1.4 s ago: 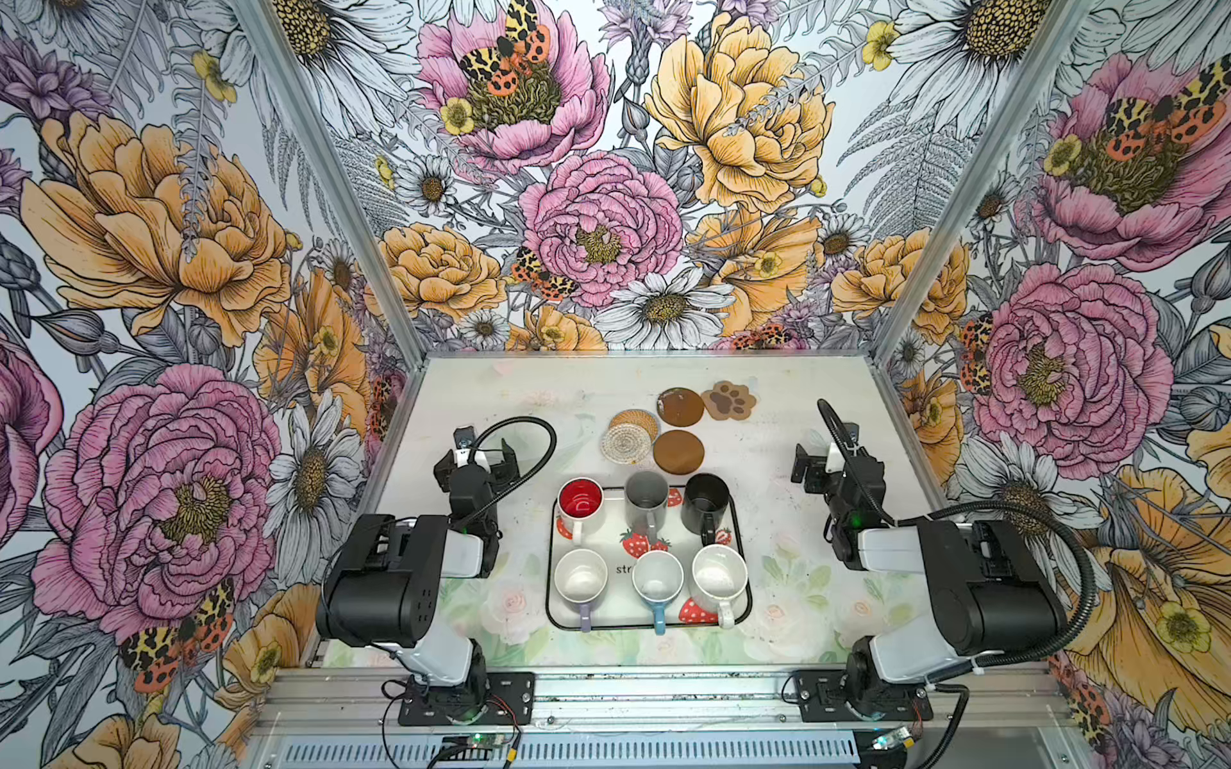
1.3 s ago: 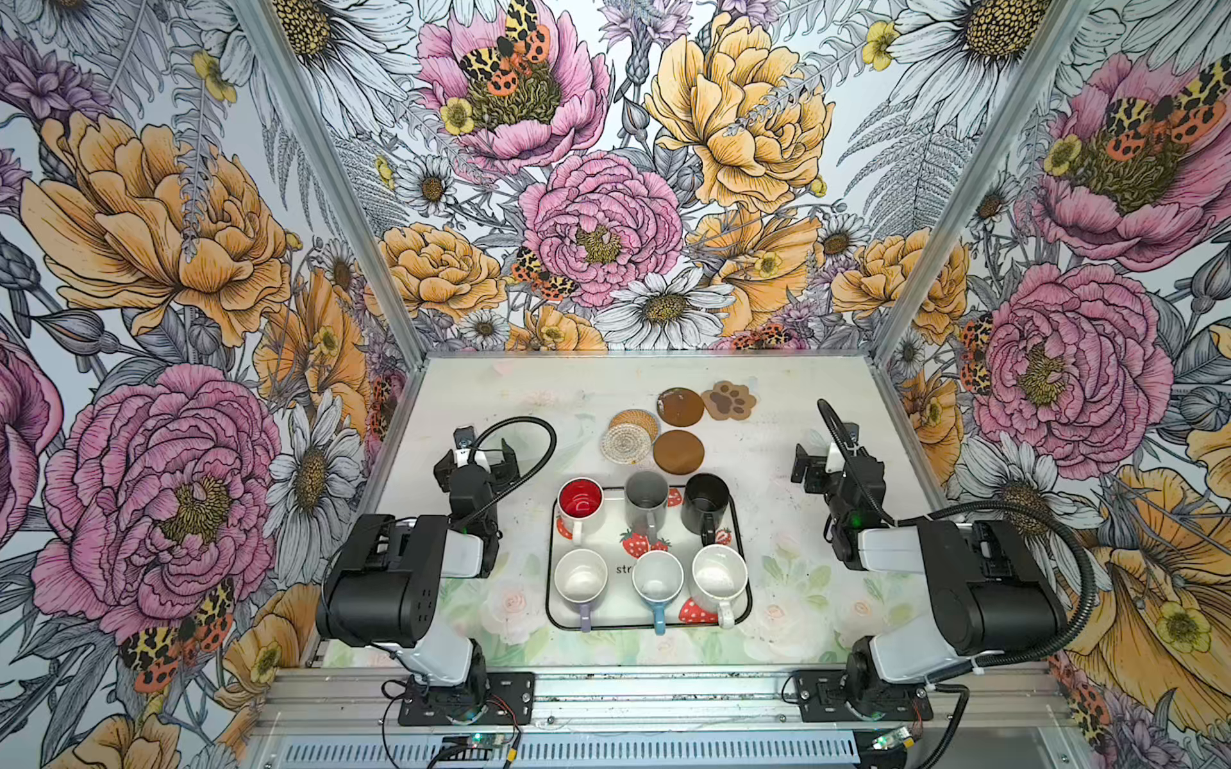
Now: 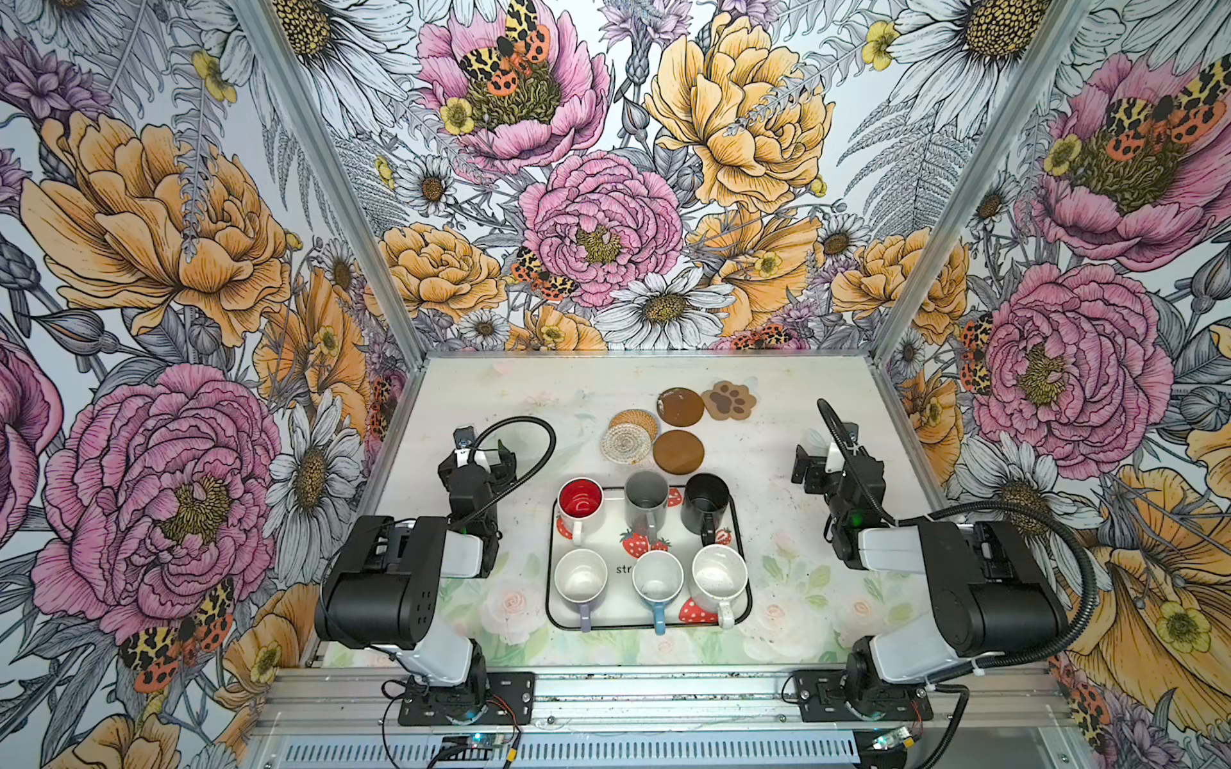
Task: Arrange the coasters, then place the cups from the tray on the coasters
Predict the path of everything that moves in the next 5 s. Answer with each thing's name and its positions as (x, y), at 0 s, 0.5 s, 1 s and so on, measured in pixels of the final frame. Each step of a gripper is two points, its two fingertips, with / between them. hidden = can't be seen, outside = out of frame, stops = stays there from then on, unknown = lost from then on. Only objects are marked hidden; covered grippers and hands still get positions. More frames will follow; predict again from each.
robot's left gripper: (459, 451)/(500, 444) (460, 408)/(504, 401) (539, 410)/(579, 412) (553, 414)/(593, 418) (564, 414)/(602, 419) (570, 415)/(608, 421) (571, 414)/(609, 421) stops
robot's right gripper: (800, 447)/(848, 451) (802, 383)/(846, 385) (730, 374)/(766, 373) (705, 372)/(736, 371) (710, 376)/(740, 375) (710, 387)/(740, 386) (710, 392)/(738, 391) (718, 411)/(744, 409) (732, 428)/(755, 426) (730, 398)/(755, 398) (716, 401)/(742, 402)

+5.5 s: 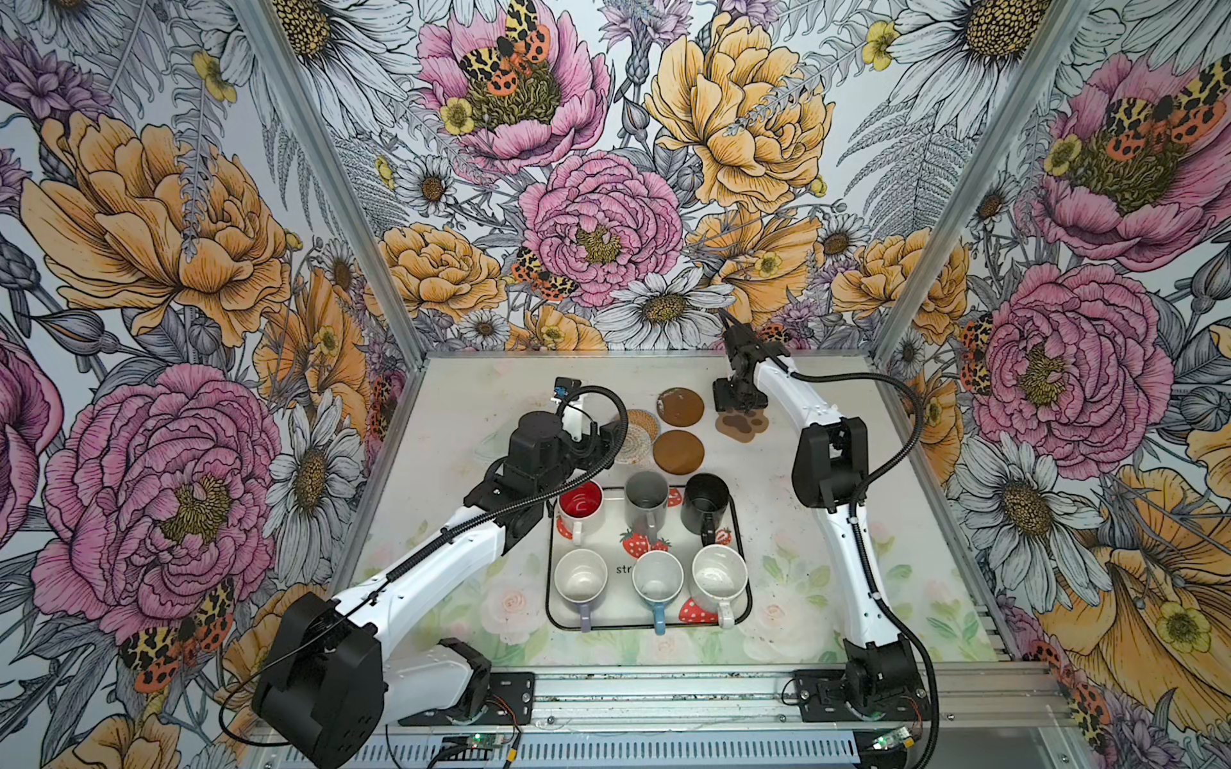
paw-shaped coaster: (741, 419) (741, 419) (739, 423) (752, 434) (760, 440) stops
robot's left gripper: (582, 415)/(621, 424) (585, 416)/(623, 426) (583, 414)/(621, 424) (585, 415)/(623, 425) (585, 415)/(624, 425) (586, 414)/(624, 424) (569, 397)/(603, 399) (574, 419)/(599, 416) (587, 438)/(606, 433) (597, 443)/(609, 439) (603, 440)/(605, 440)
robot's right gripper: (720, 406)/(747, 404) (719, 410)/(745, 407) (714, 419)/(741, 414) (730, 432)/(756, 426) (740, 443)/(766, 436) (739, 440)/(765, 434) (689, 400)/(714, 397) (653, 426)/(674, 425) (641, 438)/(660, 439) (640, 439)/(652, 441) (639, 442)/(646, 443)

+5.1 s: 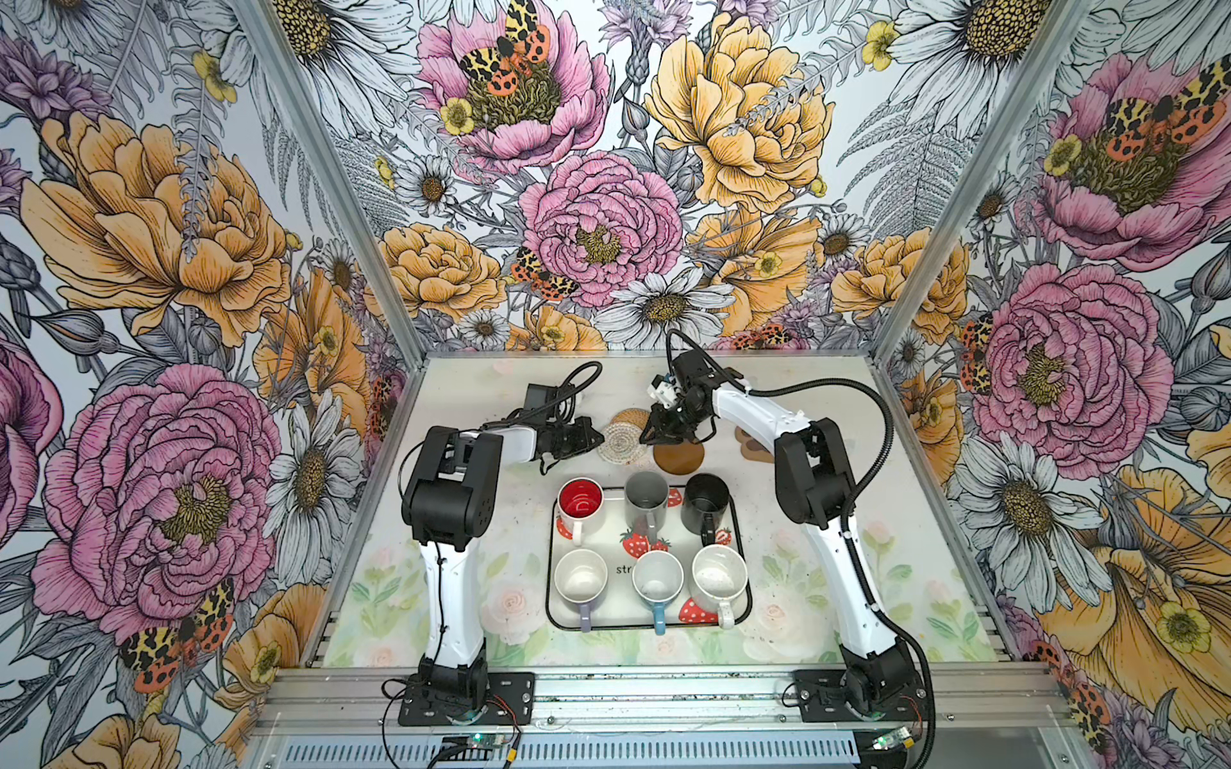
white woven coaster: (617, 444) (615, 438) (590, 426) (553, 420) (531, 426) stops
robot's left gripper: (603, 440)/(605, 440) (602, 435)/(603, 434) (579, 420)/(581, 419) (534, 419)/(535, 418) (513, 428)/(514, 427) (506, 435)/(514, 429) (497, 409)/(509, 399) (558, 406)/(571, 399) (579, 416)/(591, 409) (587, 422)/(598, 415) (592, 423)/(600, 418)
robot's right gripper: (639, 441)/(646, 443) (635, 441)/(645, 443) (629, 439)/(644, 442) (633, 437)/(648, 440) (639, 434)/(654, 437) (650, 420)/(665, 425) (650, 416)/(663, 421) (647, 421)/(656, 425) (637, 428)/(638, 429) stops

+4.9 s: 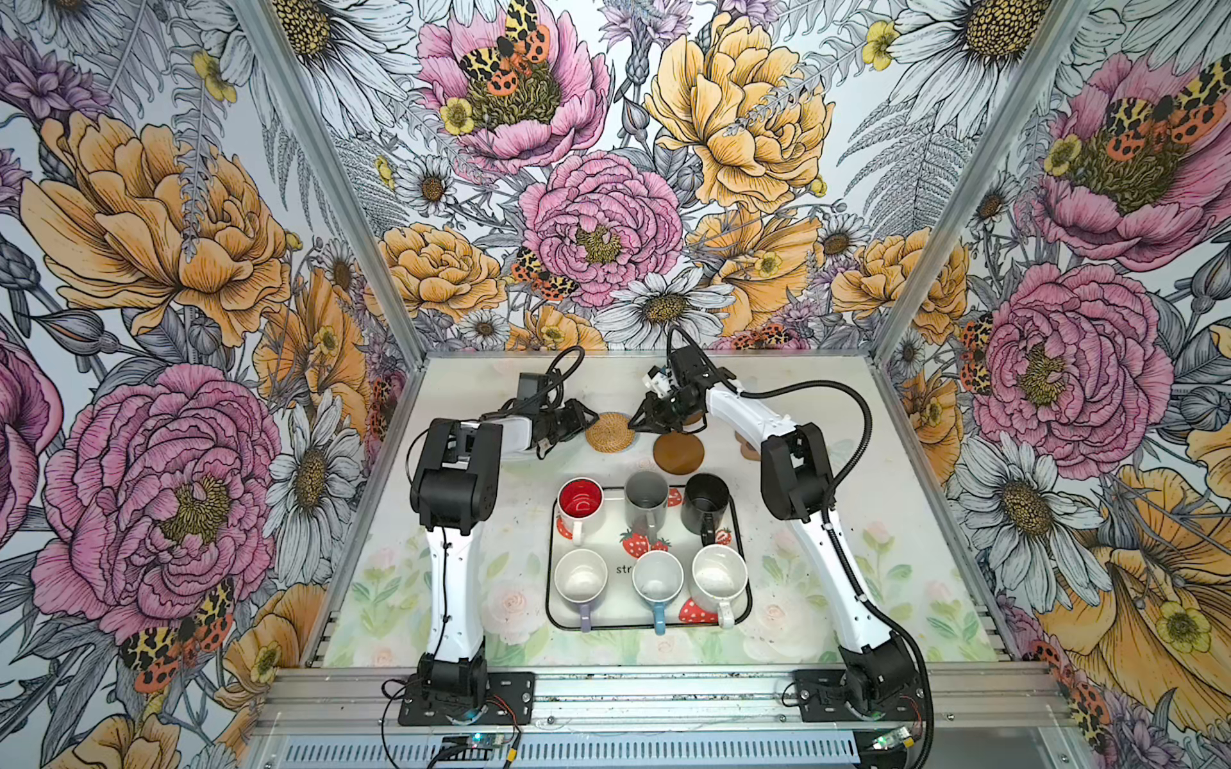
tan wicker coaster: (610, 433) (612, 432) (614, 429) (600, 425) (582, 428) (573, 427) stops
robot's left gripper: (591, 423)/(599, 418) (597, 423)/(598, 422) (596, 420)/(597, 419) (583, 416)/(584, 415) (562, 420)/(563, 419) (554, 417)/(555, 416) (551, 414)/(557, 410) (535, 406)/(543, 402) (528, 426)/(533, 423) stops
robot's right gripper: (628, 427)/(634, 429) (631, 427)/(635, 428) (631, 425)/(634, 426) (620, 421)/(623, 422) (601, 423)/(605, 425) (591, 432)/(597, 434) (587, 432)/(595, 435) (589, 429)/(598, 432) (621, 414)/(622, 414) (623, 419)/(623, 419) (626, 425)/(627, 425)

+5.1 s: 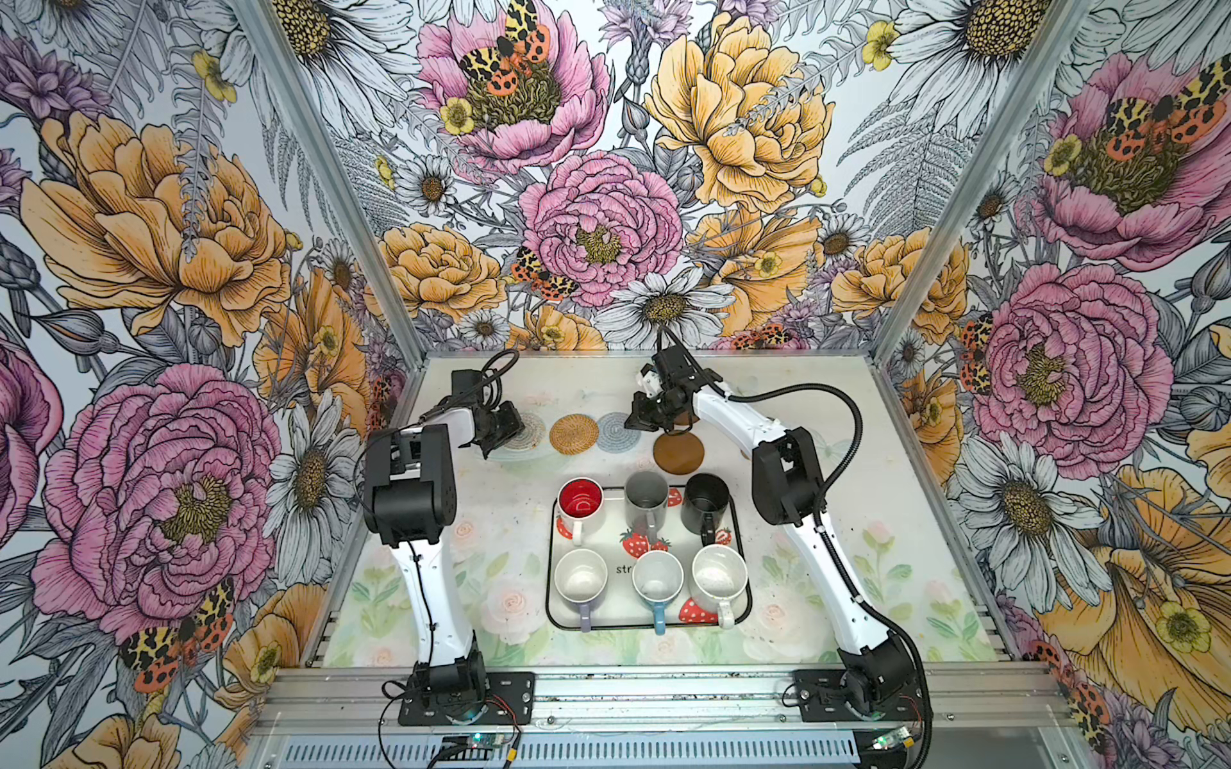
robot's left gripper: (519, 430)/(524, 427) (543, 423)/(548, 420) (571, 425)/(575, 423) (568, 426)/(571, 424) (560, 425)/(563, 423) (560, 422)/(566, 419) (560, 409)/(567, 406) (560, 400)/(567, 396) (572, 389)/(579, 386) (631, 397)/(641, 395) (649, 427)/(665, 424)
robot's right gripper: (626, 425)/(627, 425) (630, 425)/(630, 425) (630, 425)/(630, 425) (615, 426)/(616, 426) (615, 433)/(617, 434) (615, 433)/(617, 434) (609, 434)/(610, 435) (607, 434)/(610, 435) (610, 424)/(617, 425) (665, 389)/(674, 391) (696, 444)/(710, 446)

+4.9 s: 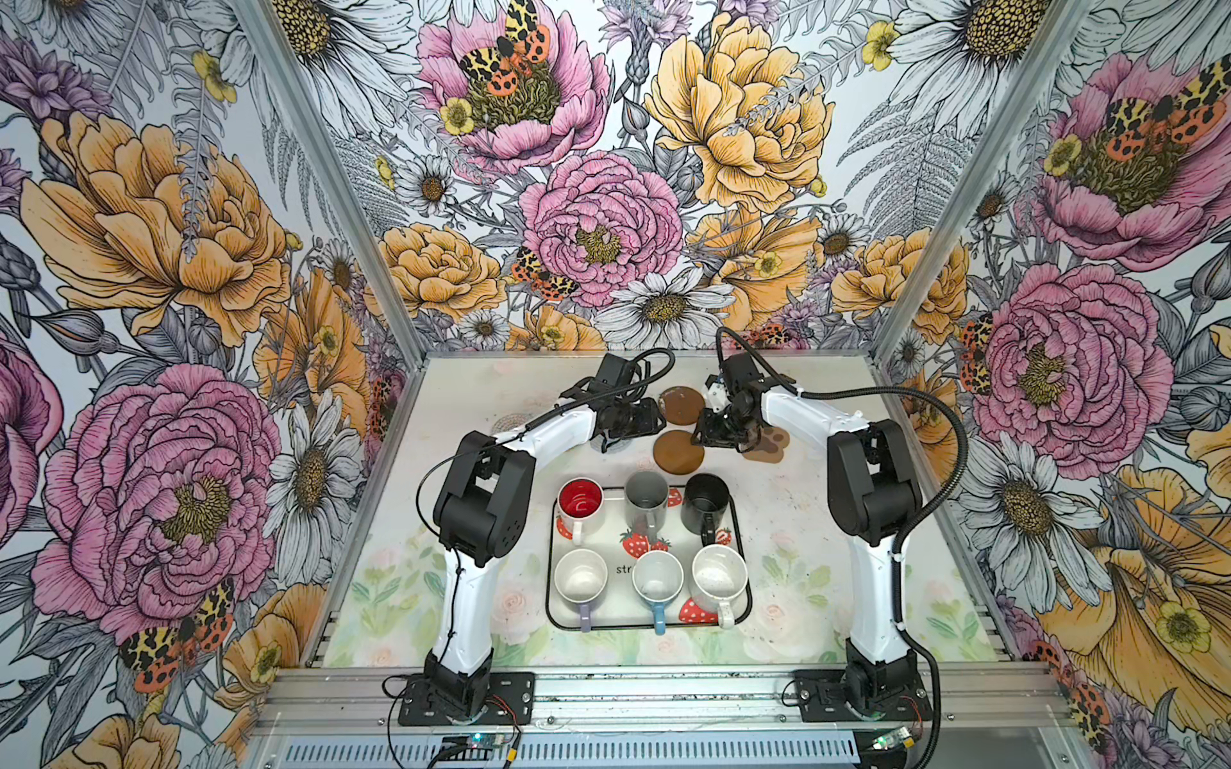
round brown wooden coaster: (677, 452) (677, 452) (677, 452) (688, 450) (705, 444) (714, 437) stops
robot's left gripper: (650, 426)/(665, 423) (649, 436)/(666, 434) (650, 449)/(667, 446) (664, 446)/(678, 444) (685, 437)/(696, 434) (694, 427)/(704, 424) (700, 427)/(710, 424) (696, 430)/(708, 427) (694, 430)/(706, 427) (701, 416)/(713, 414) (676, 393)/(687, 389)
robot's right gripper: (693, 440)/(706, 442) (701, 444)/(717, 447) (698, 440)/(715, 446) (699, 445)/(716, 451) (716, 440)/(731, 447) (724, 432)/(739, 440) (731, 430)/(745, 439) (728, 430)/(744, 439) (729, 420)/(745, 429) (734, 412)/(749, 421) (723, 394)/(737, 403)

